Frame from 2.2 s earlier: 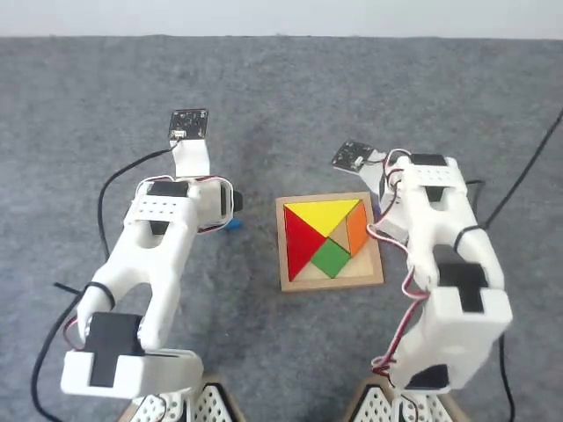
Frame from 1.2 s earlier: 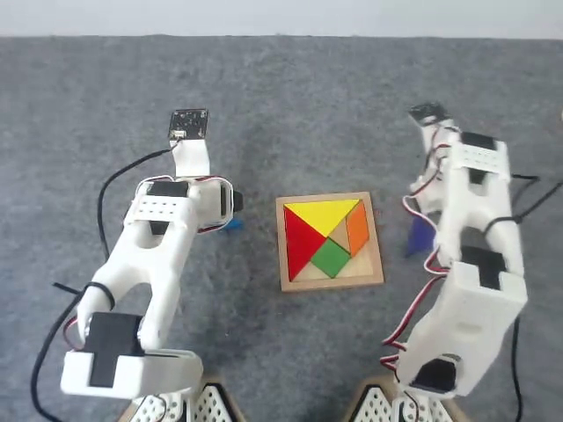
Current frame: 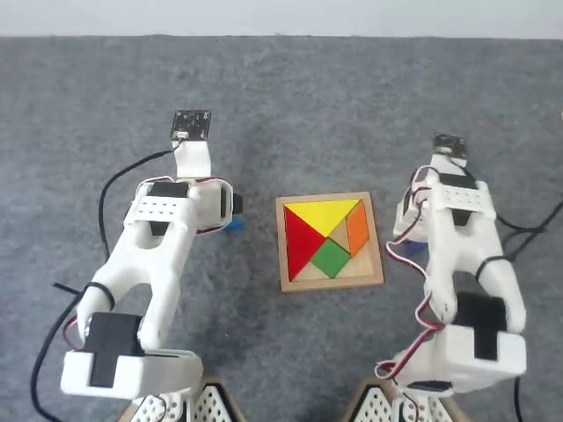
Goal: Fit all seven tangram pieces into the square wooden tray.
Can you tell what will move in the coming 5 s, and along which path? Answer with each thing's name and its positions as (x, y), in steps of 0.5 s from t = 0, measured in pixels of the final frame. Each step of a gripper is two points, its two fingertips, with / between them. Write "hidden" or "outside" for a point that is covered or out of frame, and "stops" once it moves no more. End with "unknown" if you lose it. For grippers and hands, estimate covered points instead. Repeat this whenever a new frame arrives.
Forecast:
purple triangle tangram piece: (421, 237) (418, 239) (417, 240) (416, 237) (415, 234) (415, 232) (414, 230) (413, 227) (412, 223) (411, 219) (408, 223)
right gripper: (409, 237)/(431, 240) (405, 240)/(427, 242) (403, 240)/(426, 242) (405, 234)/(426, 236) (404, 230)/(426, 231) (402, 230)/(424, 230) (400, 230)/(422, 229) (400, 227)/(421, 225) (399, 224)/(420, 220) (398, 221)/(419, 215) (396, 224)/(417, 221)

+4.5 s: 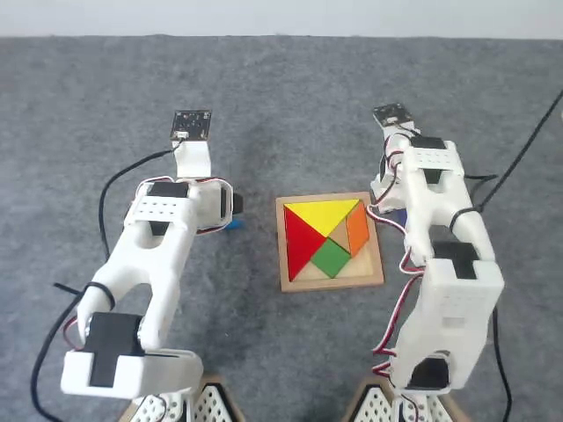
purple triangle tangram piece: (411, 219) (408, 223) (405, 227) (402, 231) (408, 229) (413, 227) (418, 226) (417, 228) (417, 233) stops
right gripper: (398, 221)/(419, 215) (396, 224)/(417, 221) (394, 228)/(415, 227) (392, 231)/(413, 232) (398, 230)/(419, 229) (404, 228)/(424, 226) (408, 227)/(428, 223) (408, 226)/(428, 221) (409, 223)/(430, 219) (406, 223)/(428, 225) (404, 223)/(426, 230)

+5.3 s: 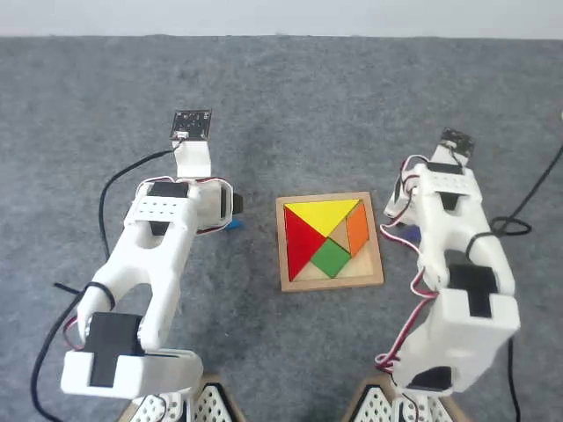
purple triangle tangram piece: (416, 232) (416, 231) (413, 236) (407, 243) (403, 246) (401, 245) (398, 244) (398, 244) (391, 241) (395, 239) (397, 238)
right gripper: (405, 225)/(426, 233) (407, 223)/(429, 231) (416, 227)/(435, 237) (421, 236)/(442, 247) (415, 238)/(436, 250) (401, 236)/(422, 248) (387, 233)/(407, 246) (387, 233)/(407, 246) (376, 234)/(401, 244) (385, 229)/(407, 239) (386, 229)/(409, 237)

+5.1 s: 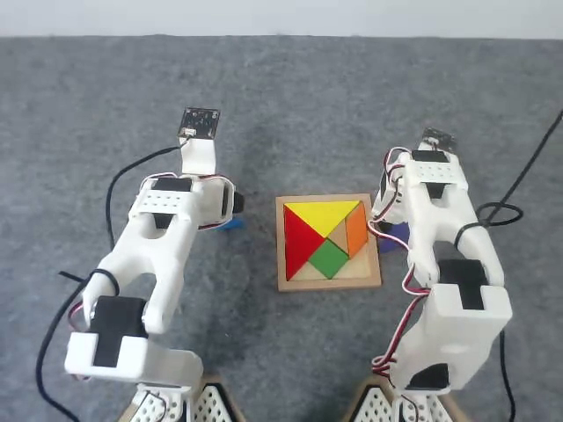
purple triangle tangram piece: (397, 238) (398, 239) (400, 240) (402, 241) (401, 239) (398, 230) (373, 249) (354, 266) (353, 263) (354, 263) (358, 266)
right gripper: (386, 229)/(409, 236) (386, 232)/(410, 235) (387, 236)/(411, 233) (388, 239)/(412, 233) (388, 236)/(412, 231) (387, 226)/(412, 225) (363, 240)/(387, 246) (348, 252)/(369, 266) (349, 249)/(368, 266) (350, 249)/(368, 267) (353, 252)/(372, 270)

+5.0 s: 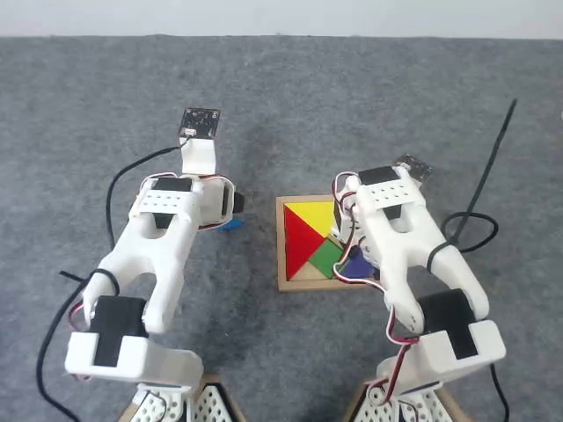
small blue triangle tangram piece: (226, 222) (226, 222) (226, 222) (225, 222) (239, 226) (250, 230) (251, 230) (251, 230) (247, 228) (242, 226) (241, 226)
left gripper: (209, 211)/(239, 209) (209, 211)/(239, 209) (209, 210)/(239, 209) (209, 213)/(240, 215) (227, 228)/(257, 237) (239, 230)/(266, 241) (239, 230)/(265, 239) (239, 231)/(263, 237) (235, 223)/(259, 229) (230, 213)/(254, 220) (230, 217)/(255, 226)
right gripper: (353, 252)/(372, 270) (353, 244)/(376, 264) (377, 238)/(401, 252) (422, 256)/(450, 262) (421, 262)/(449, 266) stops

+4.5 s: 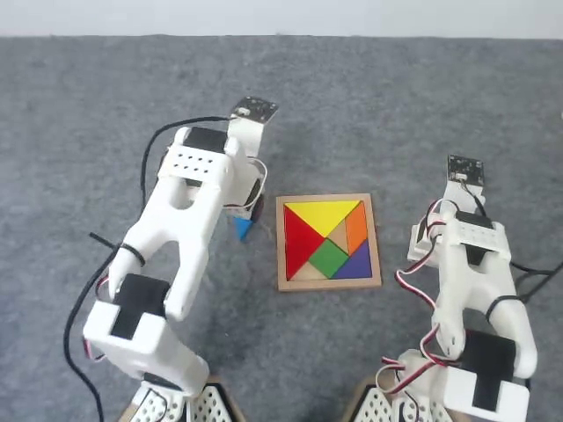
left gripper: (230, 213)/(254, 220) (230, 217)/(255, 226) (231, 220)/(254, 230) (231, 216)/(248, 223) (233, 218)/(256, 229) (232, 219)/(255, 231) (233, 218)/(253, 230) (234, 220)/(253, 233) (235, 225)/(252, 240) (235, 223)/(259, 239) (241, 221)/(267, 238)

